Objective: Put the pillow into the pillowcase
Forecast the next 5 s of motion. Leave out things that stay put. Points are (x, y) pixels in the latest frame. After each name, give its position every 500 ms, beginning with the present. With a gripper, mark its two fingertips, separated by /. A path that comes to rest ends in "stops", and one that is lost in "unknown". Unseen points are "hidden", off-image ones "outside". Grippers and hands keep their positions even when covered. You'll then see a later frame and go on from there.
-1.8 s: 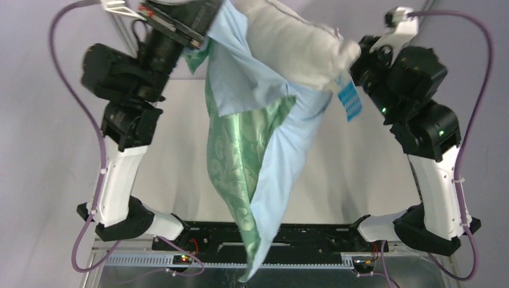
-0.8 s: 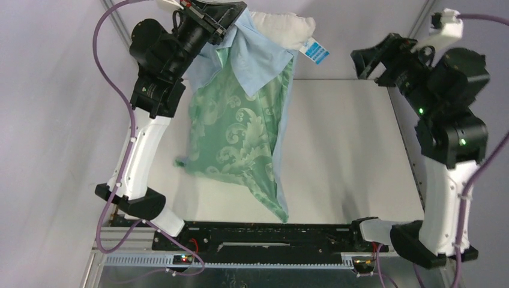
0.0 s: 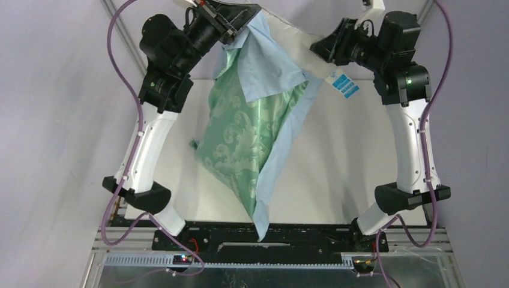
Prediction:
white pillow: (262, 99) (276, 92) (292, 96) (305, 118) (283, 131) (303, 141) (328, 152) (334, 156) stops
light blue and green pillowcase: (254, 121) (266, 111) (284, 115) (305, 138) (296, 152) (319, 155) (341, 155) (347, 156) stops
robot's left gripper: (260, 5)/(260, 5) outside outside (265, 38)/(265, 38) (243, 84)/(243, 84) (251, 107)/(251, 107) (262, 164)/(262, 164) stops
robot's right gripper: (312, 46)/(317, 46) (307, 63)/(308, 63) (363, 25)/(364, 25) (274, 77)/(276, 76) (277, 83)/(302, 72) (269, 91)/(294, 84) (271, 138)/(291, 129) (281, 147)/(299, 138) (288, 132)/(302, 124) (288, 116)/(288, 116) (271, 126)/(271, 126)

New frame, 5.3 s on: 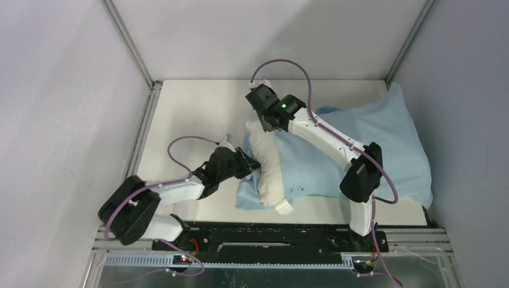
white pillow: (334, 154) (326, 154) (326, 152) (335, 153) (339, 150) stops
light blue and green pillowcase: (345, 153) (336, 153) (332, 153) (340, 152) (344, 147) (344, 146) (345, 149) (345, 150) (345, 151) (347, 150) (342, 149)
robot's left gripper: (258, 166)/(261, 164) (235, 151)/(244, 143) (262, 135)/(262, 135) (276, 142)/(276, 142) (276, 151)/(276, 151) (279, 139)/(279, 139) (264, 138)/(266, 136) (260, 147)/(265, 143) (270, 156)/(276, 152) (276, 149)/(276, 149) (274, 142)/(274, 142)
robot's right gripper: (272, 125)/(272, 125) (268, 119)/(268, 119) (267, 113)/(267, 113) (266, 109)/(266, 109) (267, 130)/(267, 129) (260, 121)/(260, 121) (256, 128)/(277, 119) (276, 143)/(295, 134) (284, 163)/(300, 157) (296, 162)/(299, 161) (285, 180)/(285, 180)

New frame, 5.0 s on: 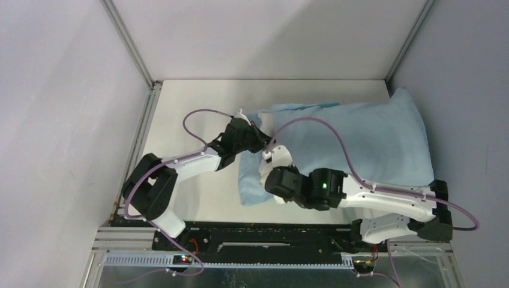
white pillow: (342, 148) (345, 153) (344, 156) (344, 160) (342, 159) (340, 158) (340, 158) (340, 157) (341, 156) (341, 157) (333, 162)
light blue and green pillowcase: (341, 149) (344, 153) (343, 158) (343, 161) (340, 162) (336, 161) (336, 161) (335, 160) (335, 159) (336, 160) (333, 163)
robot's left gripper: (274, 141)/(274, 141) (277, 146)/(277, 146) (267, 148)/(270, 146) (240, 150)/(246, 145) (235, 152)/(243, 145) (254, 158)/(263, 153) (260, 161)/(268, 158) (265, 154)/(270, 151) (264, 155)/(264, 155) (250, 162)/(250, 162) (251, 167)/(251, 167)
robot's right gripper: (284, 185)/(284, 185) (280, 177)/(280, 177) (265, 159)/(282, 150) (264, 137)/(288, 128) (280, 145)/(280, 145) (283, 139)/(283, 138) (284, 138)/(285, 138) (283, 138)/(283, 138) (285, 136)/(286, 136) (285, 138)/(286, 138) (258, 161)/(275, 147)

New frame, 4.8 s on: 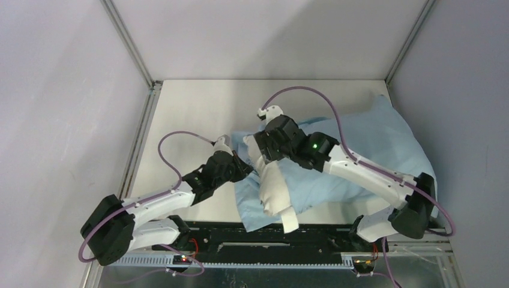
light blue and green pillowcase: (334, 163) (333, 163) (336, 165) (332, 165) (328, 165) (327, 165) (326, 165) (325, 165) (323, 165) (326, 160) (328, 159)
robot's left gripper: (252, 167)/(252, 167) (250, 170)/(250, 170) (244, 177)/(244, 177) (245, 174)/(245, 174) (250, 167)/(255, 166) (243, 164)/(255, 161) (247, 162)/(258, 159) (240, 146)/(240, 146) (232, 148)/(232, 148) (244, 149)/(244, 149) (249, 159)/(249, 159)
robot's right gripper: (263, 152)/(278, 143) (252, 156)/(268, 142) (244, 161)/(257, 145) (263, 148)/(263, 148) (261, 146)/(262, 146) (263, 145)/(263, 144) (263, 144)/(263, 144) (266, 149)/(266, 149) (258, 159)/(259, 159) (260, 143)/(261, 143) (252, 133)/(267, 128)

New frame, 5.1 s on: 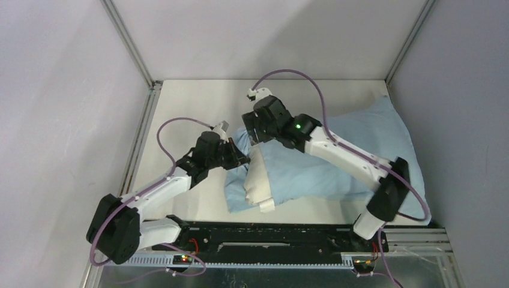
white pillow: (329, 158) (332, 158) (333, 156) (338, 151) (337, 153) (337, 153) (337, 153) (337, 153) (337, 153) (336, 153) (330, 156)
robot's left gripper: (249, 160)/(249, 160) (249, 148)/(249, 148) (246, 149)/(246, 149) (240, 148)/(246, 145) (243, 160)/(250, 157) (253, 164)/(259, 160) (253, 169)/(261, 162) (252, 173)/(260, 166) (257, 177)/(265, 170) (261, 166)/(261, 166) (240, 165)/(240, 165)
robot's right gripper: (250, 136)/(266, 128) (246, 187)/(260, 166) (267, 172)/(267, 172) (269, 149)/(269, 149) (265, 156)/(265, 156) (265, 154)/(265, 154) (265, 154)/(265, 153) (265, 154)/(265, 154) (264, 154)/(265, 154) (265, 151)/(266, 151) (259, 157)/(259, 157)

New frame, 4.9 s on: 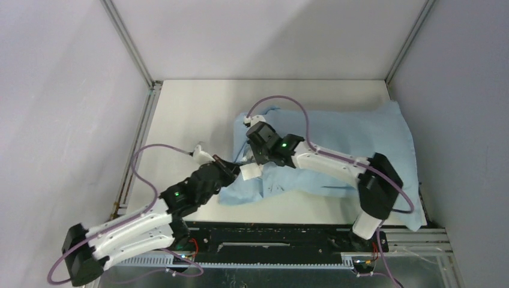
robot's left gripper: (242, 165)/(242, 165) (240, 167)/(240, 167) (238, 166)/(238, 166) (242, 155)/(242, 155) (240, 163)/(242, 162) (225, 138)/(236, 134) (239, 148)/(243, 147) (238, 142)/(238, 142) (238, 142)/(238, 142) (240, 141)/(240, 141) (273, 137)/(273, 137)
robot's right gripper: (259, 155)/(260, 155) (244, 159)/(255, 153) (246, 154)/(246, 154) (249, 163)/(252, 162) (255, 141)/(268, 136) (253, 142)/(266, 137) (268, 139)/(268, 139) (256, 146)/(270, 141) (261, 148)/(267, 145) (275, 140)/(275, 140) (275, 134)/(275, 134)

